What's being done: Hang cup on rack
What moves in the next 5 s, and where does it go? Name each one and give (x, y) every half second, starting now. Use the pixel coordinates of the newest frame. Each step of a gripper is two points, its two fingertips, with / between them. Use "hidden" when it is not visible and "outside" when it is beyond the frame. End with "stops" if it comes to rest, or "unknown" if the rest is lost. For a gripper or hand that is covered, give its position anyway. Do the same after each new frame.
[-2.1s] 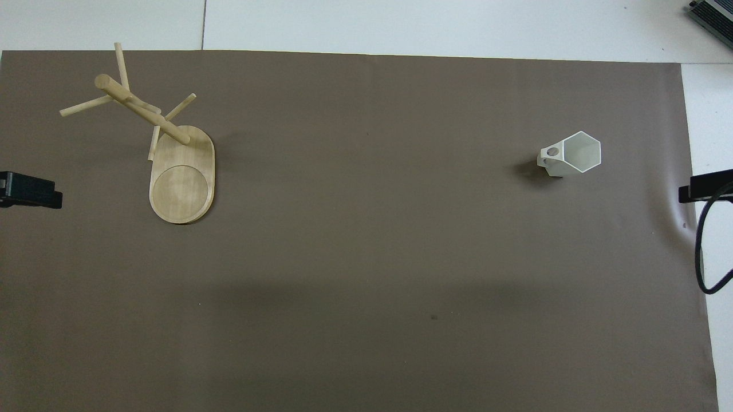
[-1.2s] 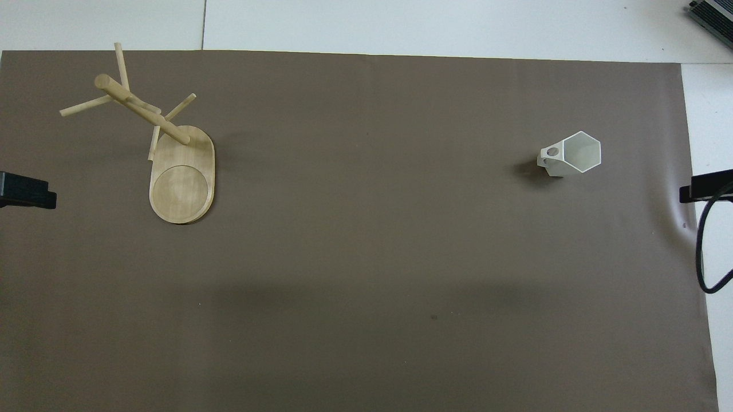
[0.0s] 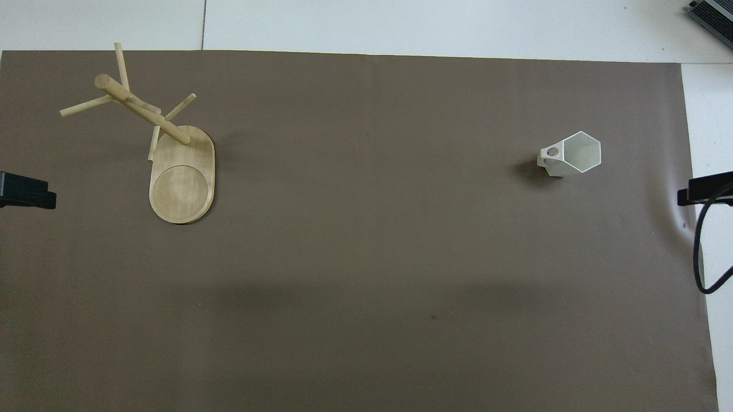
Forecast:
robot's right gripper: outside/(683, 198) outside/(682, 188) (707, 170)/(652, 164) (658, 155)/(612, 149) (638, 150)/(595, 145) (630, 149)/(588, 147) (626, 148)/(584, 147) (623, 148)/(584, 147) (608, 148)/(580, 148) (601, 148)/(584, 148) (595, 148)/(589, 148)

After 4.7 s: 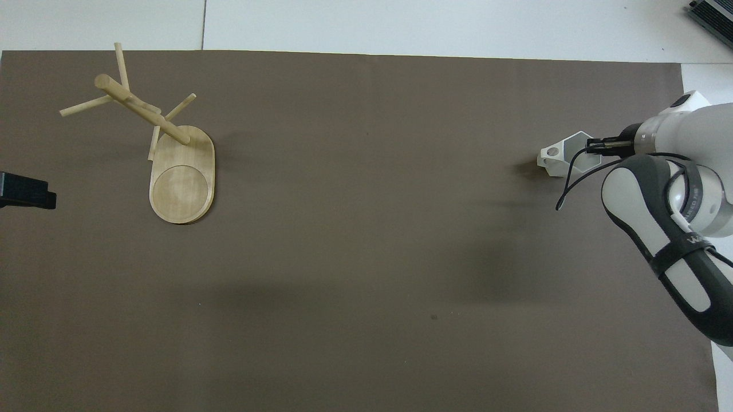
white hexagonal cup: (572, 154) (571, 154) (570, 154) (559, 152) (517, 141) (453, 136) (390, 137) (340, 144) (294, 159) (259, 169) (241, 178)
robot's left gripper: (47, 200)/outside (48, 201)/outside (53, 211)/outside (50, 212)/outside (49, 224)/outside (70, 232)/(5, 233) (89, 244)/(32, 274) (91, 235)/(60, 296) (119, 203)/(114, 266) (161, 171)/(172, 228) (183, 166)/(194, 220)
robot's right gripper: (598, 148)/(586, 148) (594, 148)/(590, 148) (593, 147)/(591, 147) (584, 145)/(582, 145) (547, 135)/(546, 135) (484, 128)/(482, 127) (415, 137)/(414, 136) (372, 144)/(370, 144) (330, 160)/(328, 159) (299, 169)/(297, 169) (279, 175)/(277, 174)

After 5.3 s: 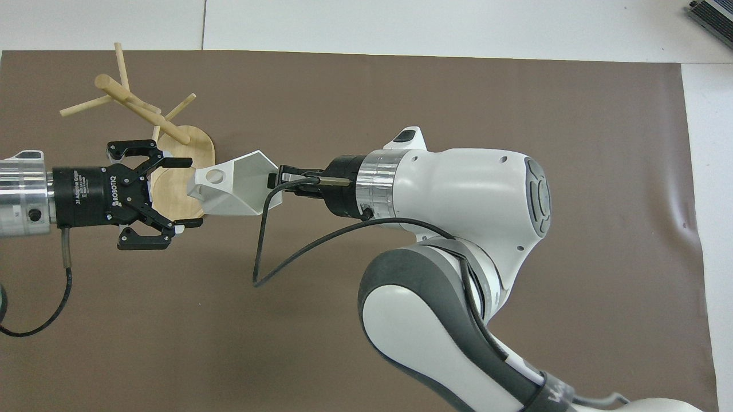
white hexagonal cup: (236, 185) (230, 191) (230, 191) (231, 191) (230, 192) (226, 196) (214, 178) (203, 152) (199, 135) (194, 127) (189, 123)
robot's left gripper: (191, 163)/(201, 218) (210, 167)/(218, 224) (215, 170)/(222, 226) (220, 176)/(225, 221) (219, 177)/(224, 218) (216, 186)/(220, 226) (199, 175)/(210, 210) (185, 157)/(203, 185) (183, 146)/(205, 168) (178, 142)/(202, 160) (174, 139)/(199, 155)
robot's right gripper: (274, 181)/(272, 181) (269, 186)/(266, 186) (269, 186)/(266, 186) (269, 186)/(267, 185) (272, 186)/(264, 185) (289, 186)/(254, 182) (304, 183)/(257, 178) (324, 171)/(281, 163) (401, 138)/(364, 125) (476, 154)/(438, 145) (553, 169)/(512, 162)

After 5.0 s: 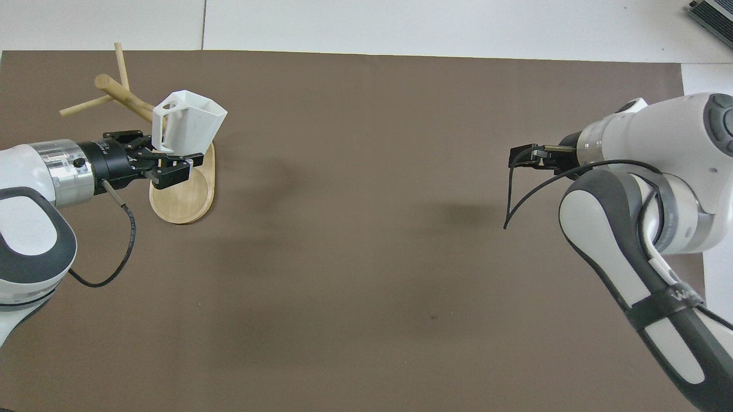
white hexagonal cup: (189, 122) (186, 120) (181, 118) (176, 117) (171, 117) (166, 117) stops
robot's left gripper: (174, 139)/(199, 155) (172, 138)/(197, 151) (168, 137)/(194, 148) (164, 136)/(190, 145) (161, 138)/(188, 145) (156, 138)/(187, 145) (139, 144)/(175, 154) (97, 154)/(138, 176) (70, 149)/(102, 194) (46, 140)/(46, 200) (50, 147)/(10, 194)
robot's right gripper: (555, 169)/(513, 162) (604, 172)/(557, 167) (632, 175)/(582, 168) (666, 176)/(611, 167) (702, 178)/(642, 168) (713, 178)/(652, 166) (723, 174)/(659, 164) (702, 172)/(638, 165) (707, 172)/(643, 164) (726, 170)/(663, 161) (721, 179)/(658, 170)

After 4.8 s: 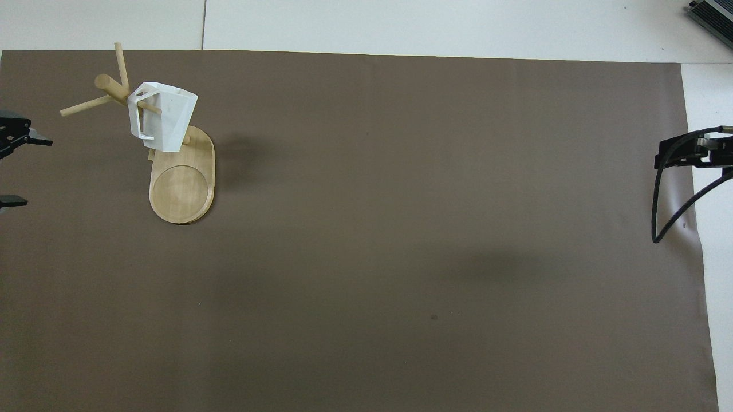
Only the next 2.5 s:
robot's left gripper: (42, 141)/(17, 197) (64, 157)/(8, 185) (66, 180)/outside (74, 195)/(4, 198) stops
robot's right gripper: (724, 172)/(661, 162) (731, 186)/(666, 176) outside/(673, 174) stops

